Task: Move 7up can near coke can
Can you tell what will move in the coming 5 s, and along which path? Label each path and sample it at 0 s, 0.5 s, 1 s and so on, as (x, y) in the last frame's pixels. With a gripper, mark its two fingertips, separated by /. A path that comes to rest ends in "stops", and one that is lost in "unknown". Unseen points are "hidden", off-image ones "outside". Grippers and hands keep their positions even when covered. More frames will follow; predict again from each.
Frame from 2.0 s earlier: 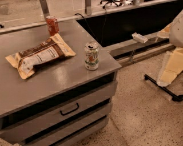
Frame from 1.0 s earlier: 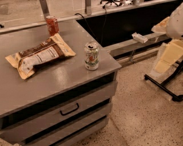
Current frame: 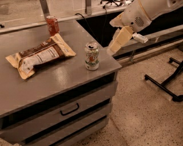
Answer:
white and green 7up can: (92, 56) (92, 56) (92, 56) (92, 56) (92, 56) (92, 55) (94, 54) (94, 46) (90, 34) (81, 25) (74, 20)
robot gripper with yellow fingers: (110, 53)/(110, 23) (99, 55)/(100, 26) (94, 59)/(94, 32) (90, 61)/(91, 37) (88, 59)/(88, 42) (88, 56)/(89, 45) (90, 55)/(90, 44) (89, 48)/(90, 37) (85, 35)/(86, 25) (75, 26)/(77, 16) (67, 20)/(70, 11)

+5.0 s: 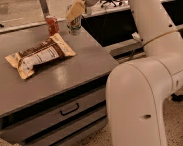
white and green 7up can: (74, 20) (73, 20) (72, 20) (72, 20) (72, 20) (73, 19) (70, 19) (69, 19) (68, 20) (68, 21) (68, 23)
robot gripper with yellow fingers: (67, 20)/(70, 11) (66, 18)/(68, 10) (65, 18)/(68, 10) (65, 17)/(68, 11) (66, 16)/(69, 10) (66, 16)/(69, 10) (63, 16)/(67, 10) (62, 17)/(65, 10) (61, 17)/(64, 11) (60, 19)/(64, 12) (59, 19)/(63, 13)

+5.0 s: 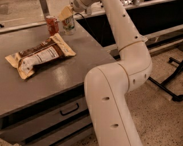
white and green 7up can: (68, 23) (69, 24) (69, 25) (68, 23) (67, 21) (68, 20) (69, 21) (67, 24) (65, 28) stops
robot gripper with yellow fingers: (59, 19)/(63, 13) (58, 20)/(62, 14) (58, 21)/(62, 14) (58, 18)/(62, 12) (58, 15)/(62, 10) (59, 15)/(63, 10) (60, 16)/(64, 11) (59, 19)/(63, 13) (56, 23)/(60, 18) (53, 25)/(59, 16) (53, 24)/(60, 15)

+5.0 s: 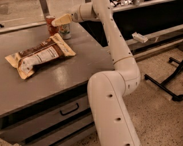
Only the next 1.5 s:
robot gripper with yellow fingers: (53, 24)/(60, 15) (61, 22)/(68, 13) (67, 25)/(74, 14) (70, 29)/(77, 15)

